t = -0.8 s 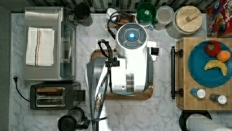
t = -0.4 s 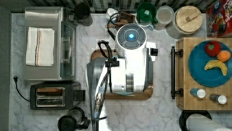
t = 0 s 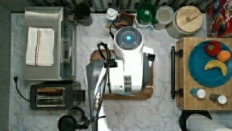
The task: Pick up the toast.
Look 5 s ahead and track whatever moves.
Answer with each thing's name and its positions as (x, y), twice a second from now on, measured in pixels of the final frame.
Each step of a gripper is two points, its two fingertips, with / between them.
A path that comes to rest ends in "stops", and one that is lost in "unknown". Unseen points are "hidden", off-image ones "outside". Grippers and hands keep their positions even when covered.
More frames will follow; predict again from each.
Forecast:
gripper: (129, 66)/(127, 63) (118, 72)/(117, 69) (98, 75)/(97, 71) (76, 85)/(76, 78) (51, 88)/(51, 70) (48, 88)/(50, 69) (47, 93)/(50, 76) (47, 98)/(51, 83) (50, 91)/(52, 85) (50, 90)/(51, 86) (51, 89)/(52, 86)

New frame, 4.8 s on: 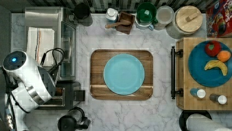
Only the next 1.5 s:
slice of toast: (50, 92) (48, 90) (46, 88) hidden
gripper: (51, 89)/(52, 86) (50, 88)/(51, 85) (42, 79)/(43, 75) (62, 65)/(63, 61)

